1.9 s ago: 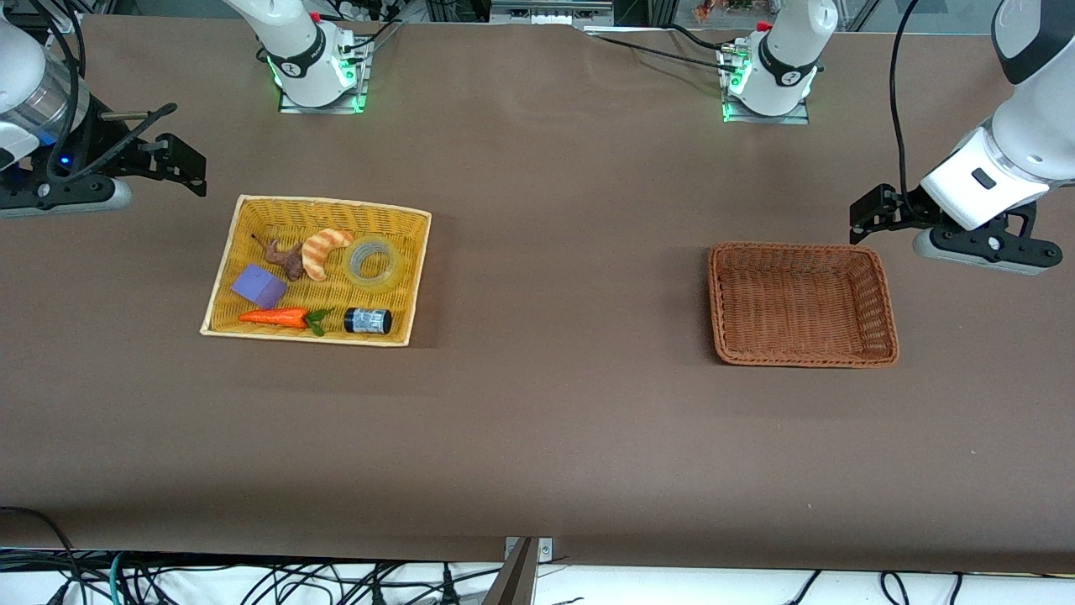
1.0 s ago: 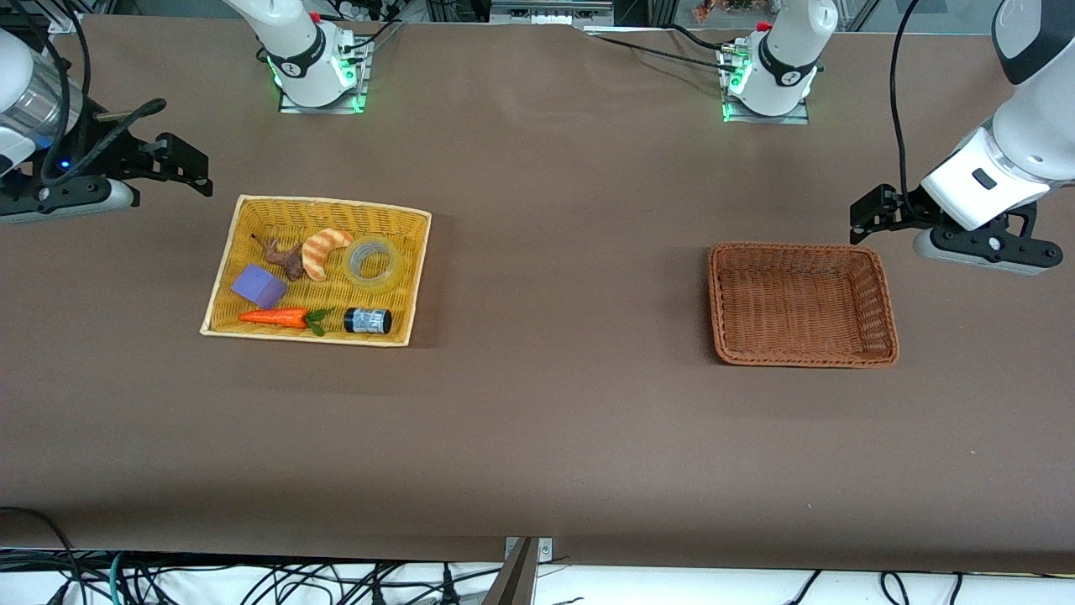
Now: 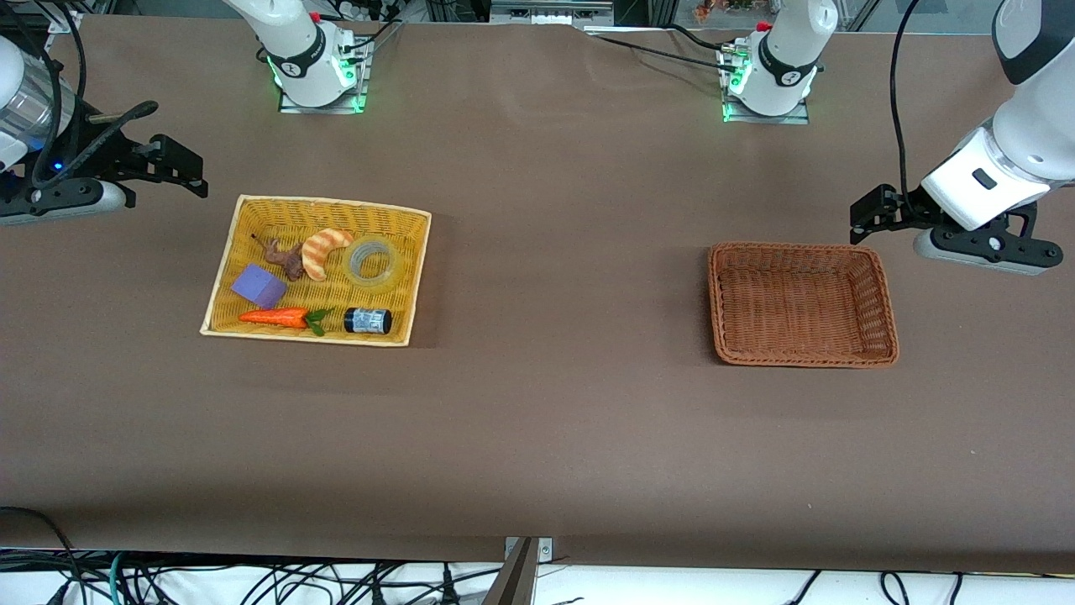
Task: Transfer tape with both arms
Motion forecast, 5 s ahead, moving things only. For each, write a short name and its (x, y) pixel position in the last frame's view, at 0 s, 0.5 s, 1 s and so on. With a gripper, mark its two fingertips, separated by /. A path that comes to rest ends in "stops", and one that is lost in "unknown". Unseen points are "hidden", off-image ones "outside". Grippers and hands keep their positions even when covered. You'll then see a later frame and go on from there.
robot's right gripper: (136, 201)/(202, 191) (137, 201)/(203, 192) (136, 202)/(202, 192) (136, 202)/(203, 192) (138, 201)/(204, 192) (167, 205)/(233, 192) (244, 255)/(300, 242) (315, 259)/(360, 251) (326, 261)/(370, 254) (337, 270)/(375, 263) (350, 271)/(360, 270)

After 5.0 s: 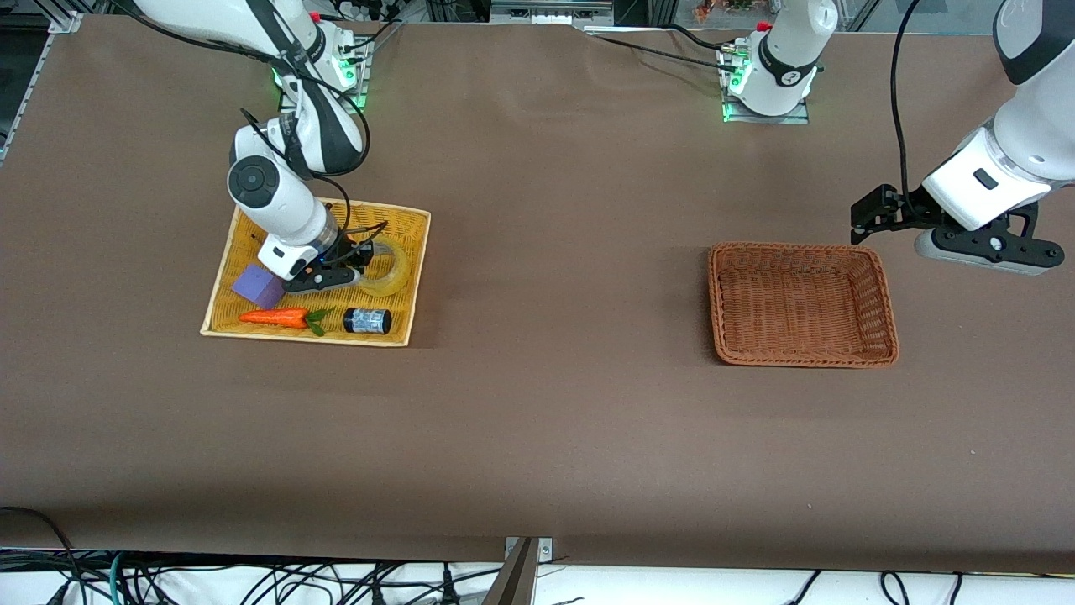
yellow tape roll: (381, 267) (381, 261) (511, 255) (608, 255) (617, 264) stops
robot's left gripper: (855, 238)/(921, 250) (855, 238)/(921, 250) (856, 238)/(921, 250) (856, 238)/(921, 250) (856, 238)/(922, 250) (856, 238)/(921, 250) (825, 238)/(888, 253) (698, 279)/(747, 293) (635, 273)/(678, 286) (627, 267)/(668, 280) (627, 267)/(653, 275)
robot's right gripper: (351, 271)/(361, 270) (341, 265)/(353, 263) (473, 249)/(485, 248) (593, 250)/(603, 251) (591, 258)/(604, 260) (553, 260)/(598, 266) (379, 268)/(438, 265) (200, 231)/(265, 219) (125, 213)/(193, 197) (119, 208)/(186, 193) (104, 207)/(171, 196)

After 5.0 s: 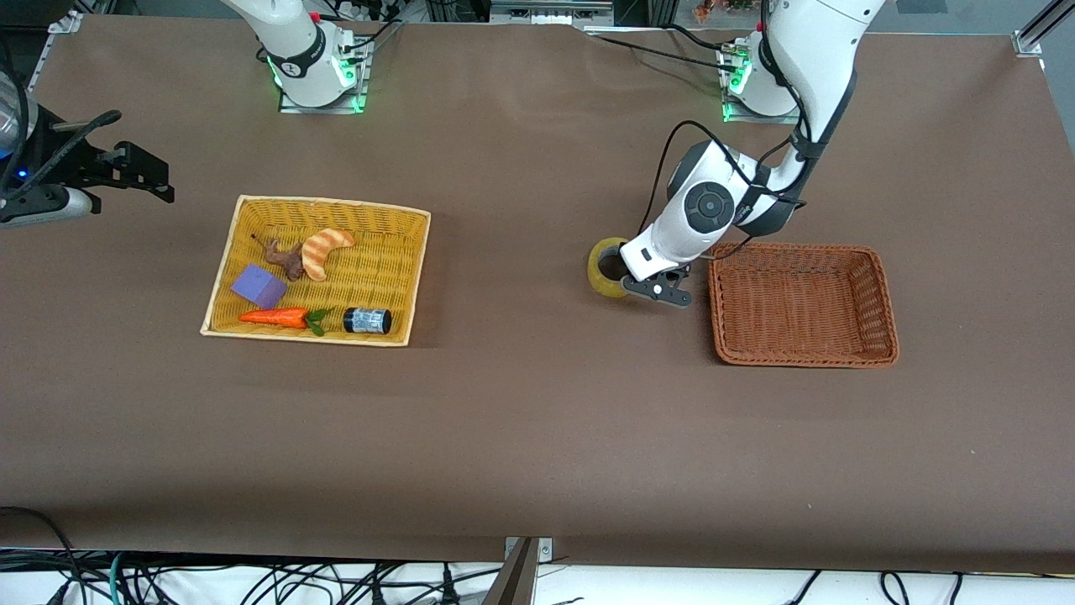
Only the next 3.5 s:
yellow tape roll: (615, 267) (618, 269) (668, 291) (756, 306) (802, 316) (791, 314) stops
robot's left gripper: (628, 268)/(652, 275) (636, 271)/(646, 274) (689, 291)/(700, 293) (799, 316)/(810, 321) (817, 325)/(826, 331) (801, 318)/(827, 336) (789, 303)/(831, 334) (846, 244)/(911, 272)

